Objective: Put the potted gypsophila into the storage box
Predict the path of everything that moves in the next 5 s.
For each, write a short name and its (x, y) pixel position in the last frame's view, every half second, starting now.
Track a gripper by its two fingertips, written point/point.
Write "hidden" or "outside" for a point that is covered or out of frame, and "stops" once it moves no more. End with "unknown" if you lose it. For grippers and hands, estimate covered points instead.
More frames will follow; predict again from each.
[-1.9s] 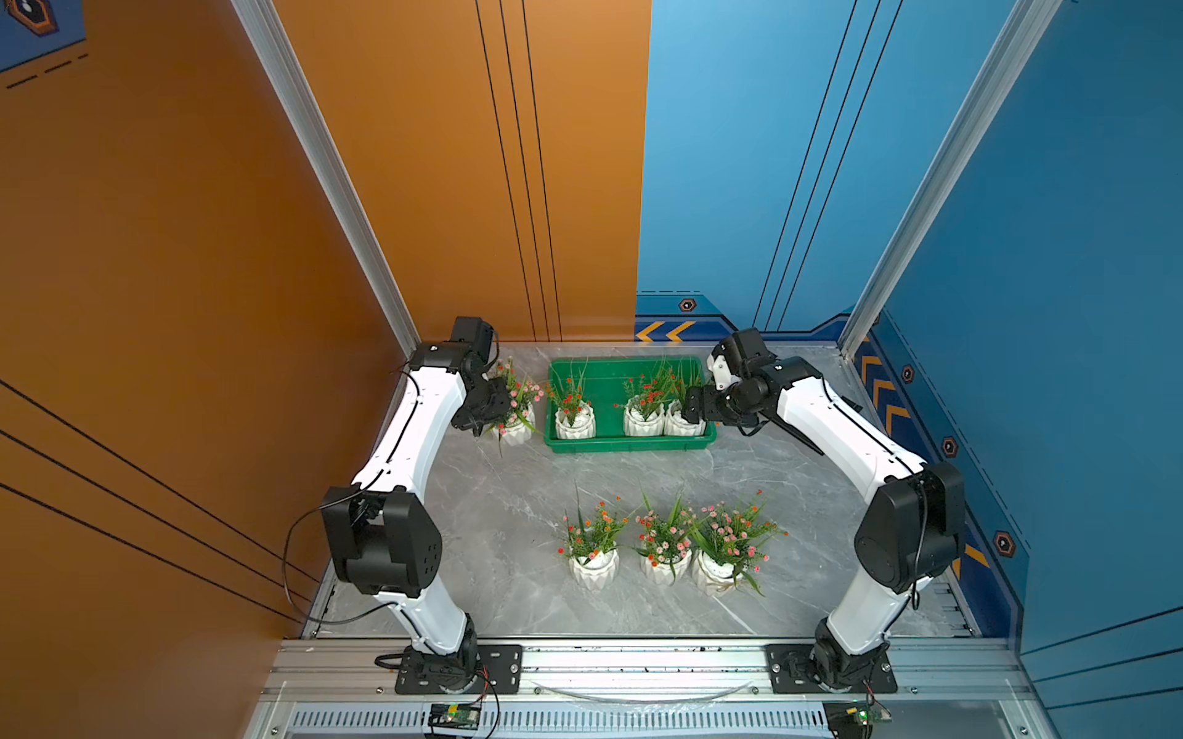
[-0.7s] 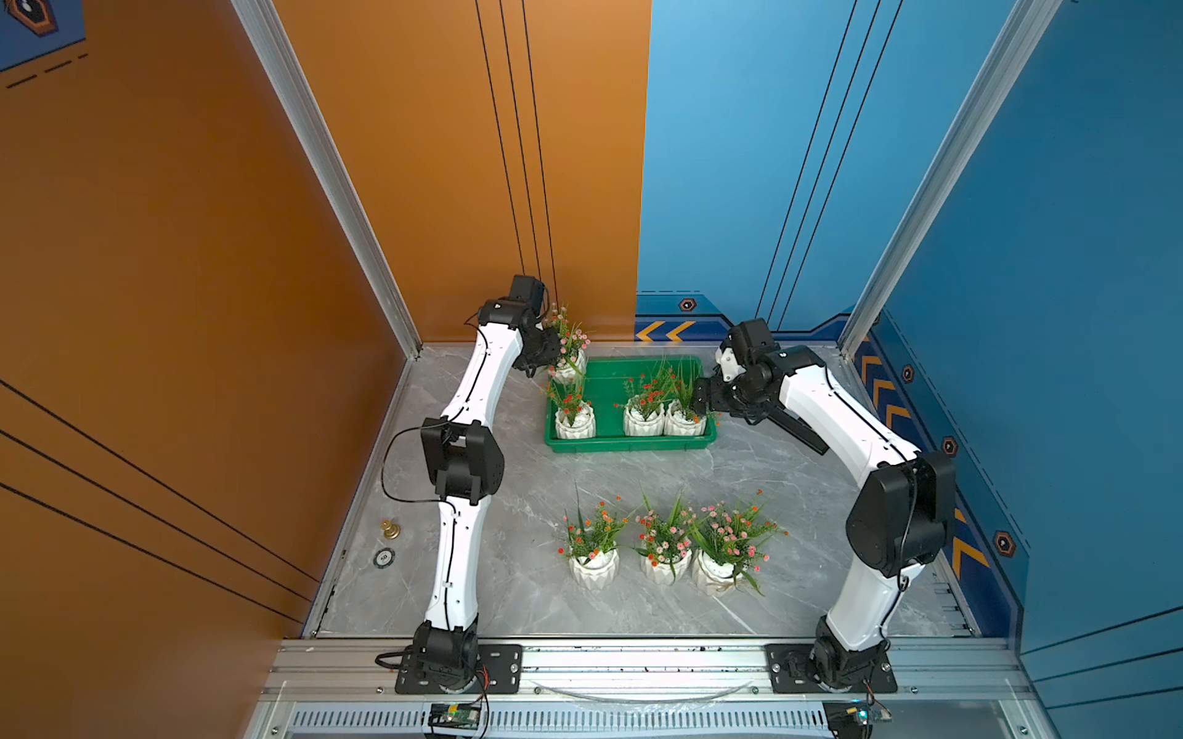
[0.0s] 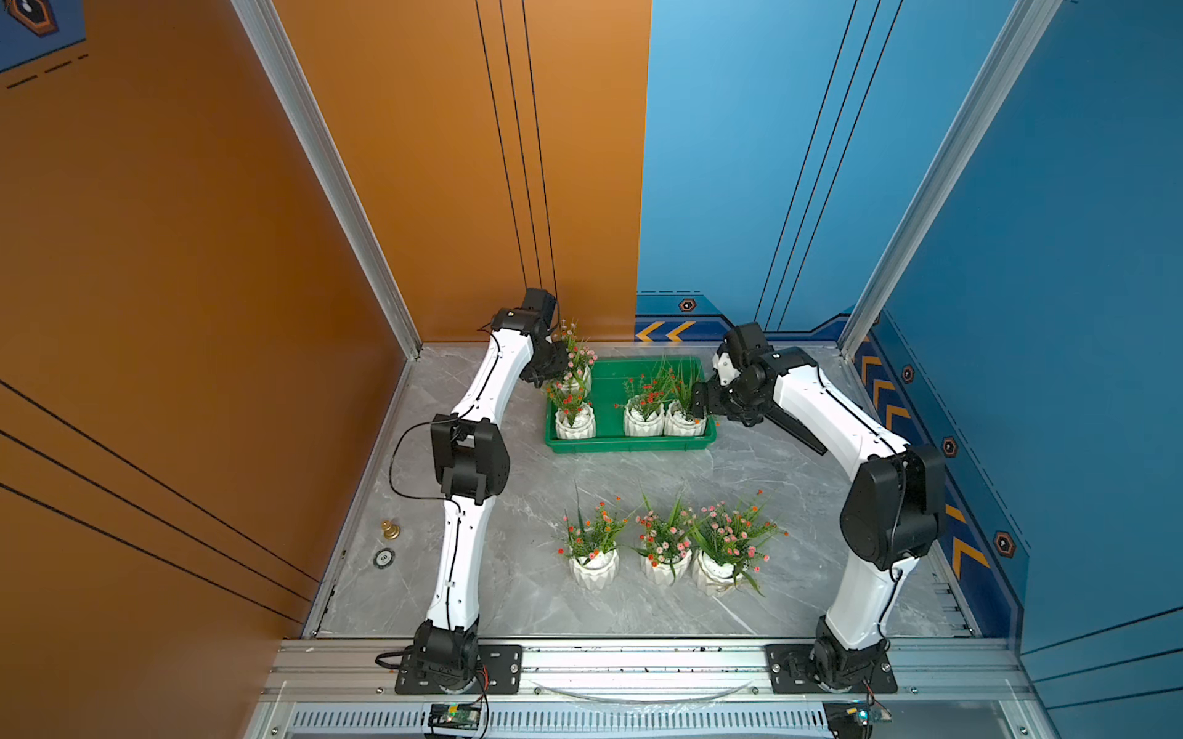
robot's left gripper: (554, 375)/(557, 374) (555, 381)/(558, 381) (554, 381)/(560, 380) (547, 378)/(558, 375) (517, 357)/(543, 350) (500, 382)/(545, 373) (486, 414)/(535, 405) (474, 447)/(524, 432) (477, 452)/(526, 437) stops
robot's right gripper: (690, 412)/(730, 416) (690, 414)/(730, 418) (689, 416)/(729, 420) (688, 416)/(728, 420) (684, 412)/(724, 416) (689, 428)/(732, 430) (682, 473)/(719, 459) (676, 529)/(703, 502) (678, 542)/(699, 515) (677, 530)/(688, 515) (676, 527)/(682, 518)

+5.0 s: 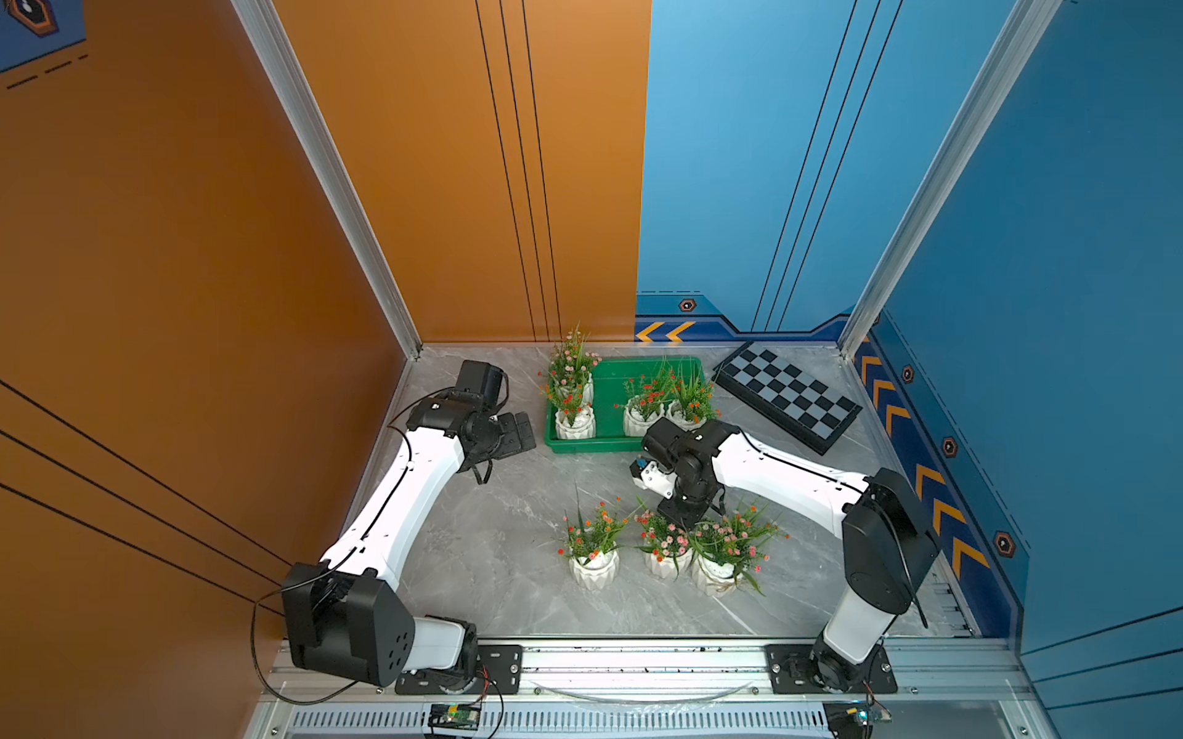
pink and red gypsophila in white pot: (667, 545) (664, 534) (664, 512) (660, 475) (658, 419) (662, 352) (679, 332) (683, 355) (682, 368) stops
robot's right gripper: (676, 528)/(683, 518) (674, 516)/(676, 512) (676, 495)/(679, 492) (673, 460)/(677, 458) (675, 406)/(679, 405) (684, 349)/(687, 350) (700, 333)/(703, 335) (703, 355)/(706, 357) (703, 368)/(707, 369) (697, 381)/(700, 382) (691, 367)/(704, 372)

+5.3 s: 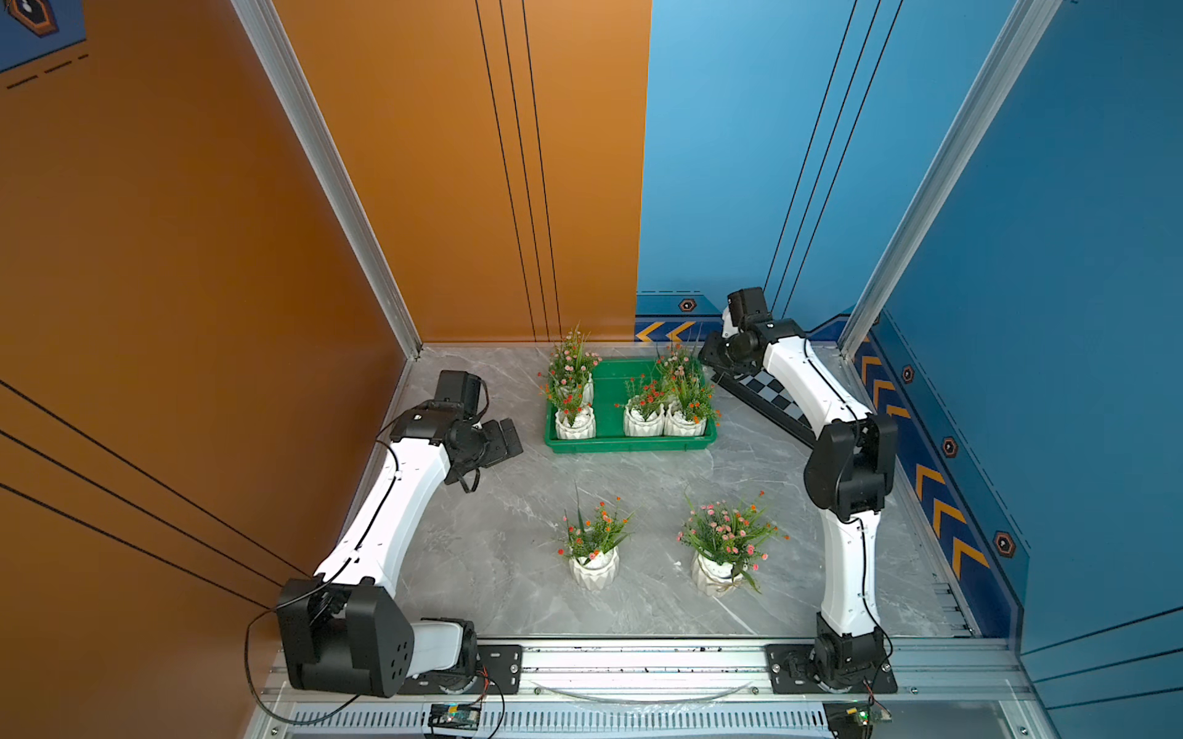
orange gypsophila in white pot: (593, 549) (593, 549) (593, 549) (596, 549) (595, 549) (597, 526) (608, 470) (618, 414) (622, 359) (622, 355) (625, 367)
robot's left gripper: (470, 467)/(516, 446) (472, 506)/(518, 485) (514, 540)/(563, 526) (535, 558)/(578, 552) (551, 555)/(575, 553) (565, 550)/(570, 549) (568, 528)/(573, 528) (586, 420)/(591, 421) (593, 351)/(597, 351) (597, 352)/(601, 352) (603, 366)/(608, 366)
robot's right gripper: (700, 356)/(717, 362) (717, 348)/(756, 363) (732, 390)/(773, 406) (742, 416)/(784, 433) (744, 421)/(786, 438) (746, 423)/(788, 441) (748, 421)/(789, 440) (746, 421)/(786, 440) stops

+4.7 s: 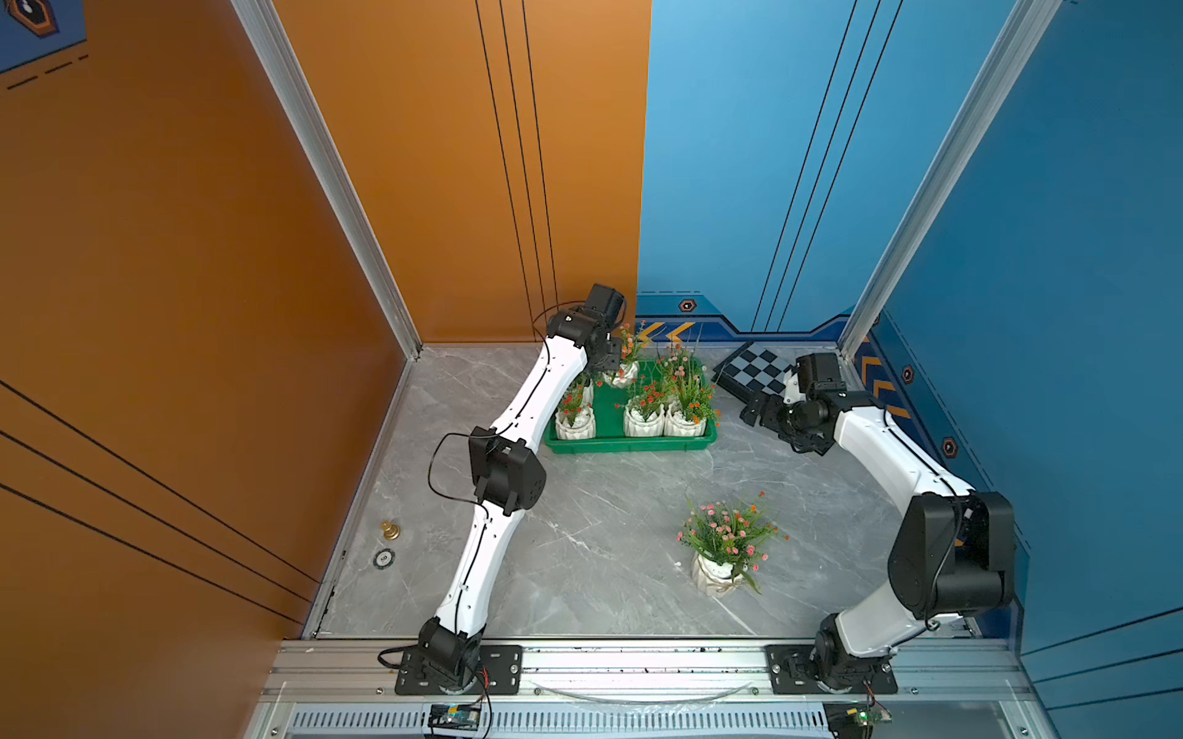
robot's left gripper: (598, 359)/(602, 359) (609, 369)/(613, 370) (616, 371)/(620, 372) (620, 374)/(624, 375) (621, 371)/(631, 372) (618, 370)/(630, 371) (605, 355)/(620, 355) (587, 352)/(606, 351) (570, 370)/(592, 369) (558, 388)/(581, 386) (557, 391)/(580, 389)
robot's right gripper: (742, 415)/(781, 434) (740, 419)/(779, 438) (738, 422)/(777, 441) (737, 421)/(775, 440) (737, 421)/(775, 440) (740, 422)/(779, 441) (765, 442)/(809, 463) (806, 483)/(854, 514) (783, 530)/(829, 551) (747, 544)/(782, 552) (734, 551)/(760, 555)

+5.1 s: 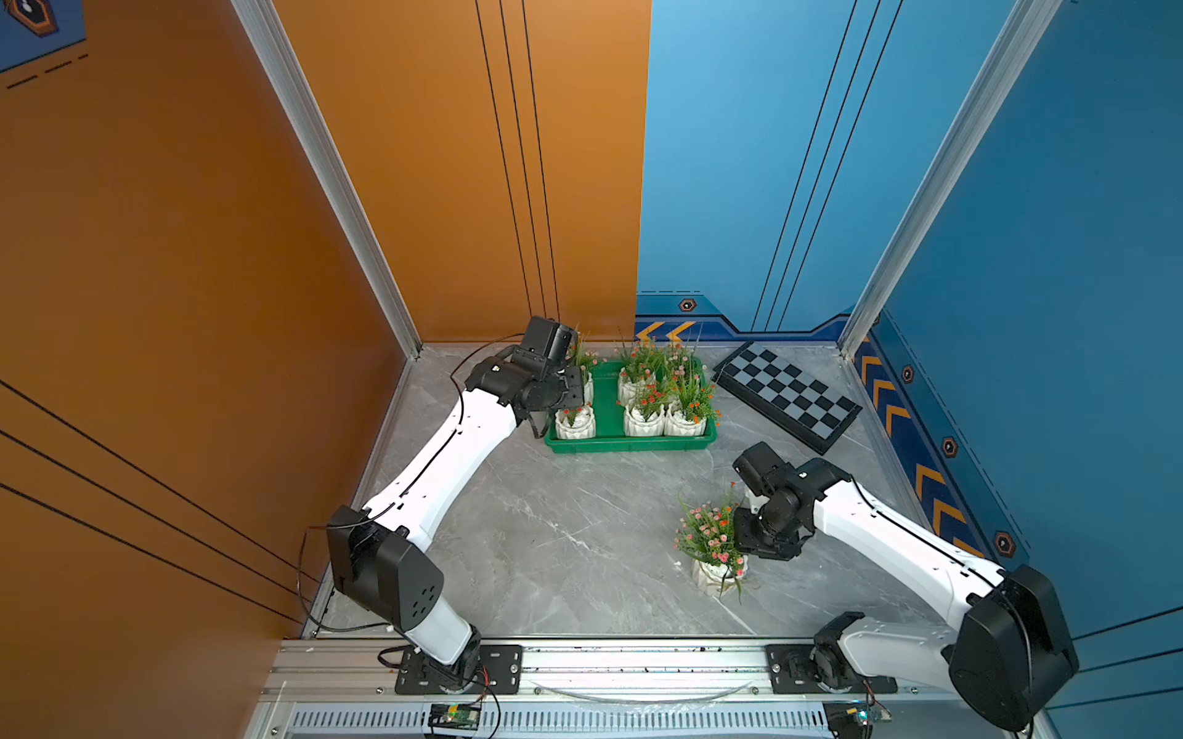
bushy pink gypsophila in white pot: (717, 549) (719, 549) (710, 522) (694, 477) (669, 428) (627, 381) (606, 373) (607, 372) (608, 371) (608, 377) (607, 383)
robot's left gripper: (556, 391)/(580, 389) (556, 391)/(580, 389) (555, 391)/(579, 388) (549, 394)/(572, 391) (524, 396)/(548, 391) (507, 399)/(530, 392) (498, 403)/(521, 396) stops
robot's right gripper: (734, 551)/(759, 555) (739, 553)/(750, 554) (740, 549)/(745, 550) (730, 511)/(735, 512) (693, 431)/(698, 431) (643, 388)/(647, 389) (621, 382)/(624, 382) (625, 368)/(629, 369) (626, 379)/(630, 380) (628, 386)/(631, 387) (625, 390)/(629, 390)

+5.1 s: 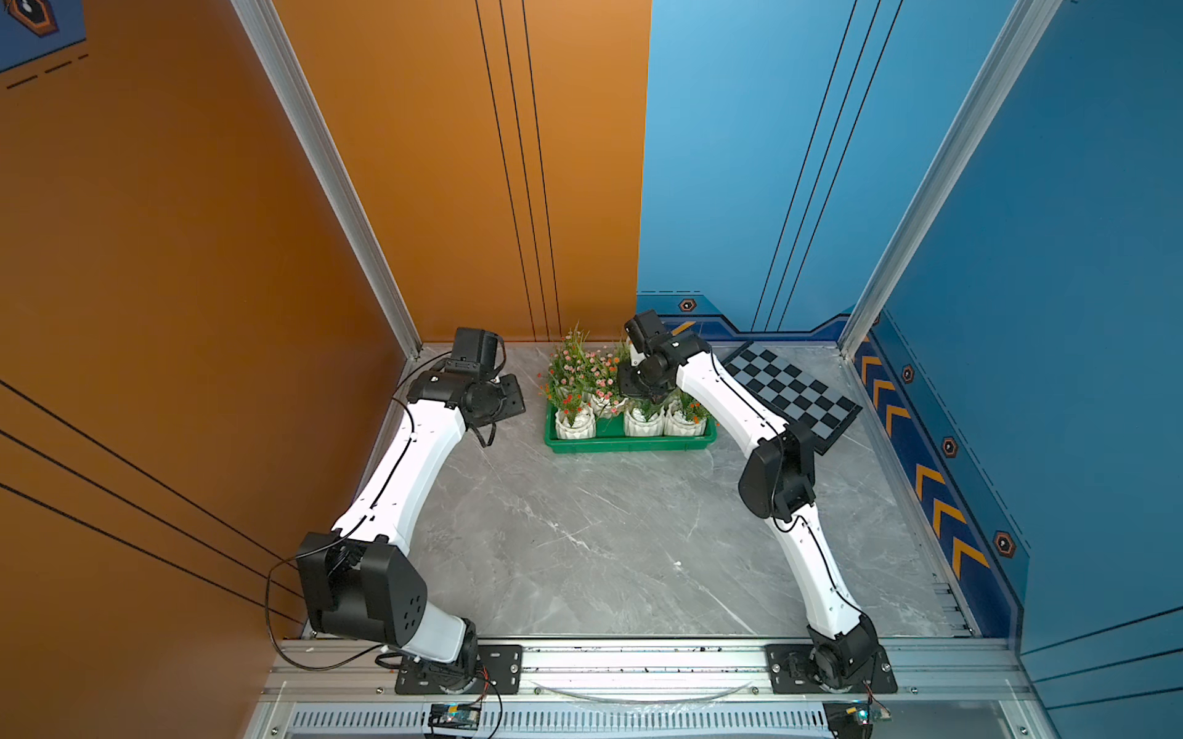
robot's right gripper: (624, 391)/(628, 391) (624, 395)/(627, 395) (623, 395)/(627, 395) (623, 394)/(627, 395) (616, 387)/(627, 389) (621, 373)/(635, 375) (626, 368)/(640, 370) (621, 385)/(634, 387) (612, 366)/(641, 371) (610, 360)/(641, 369) (607, 339)/(637, 349)

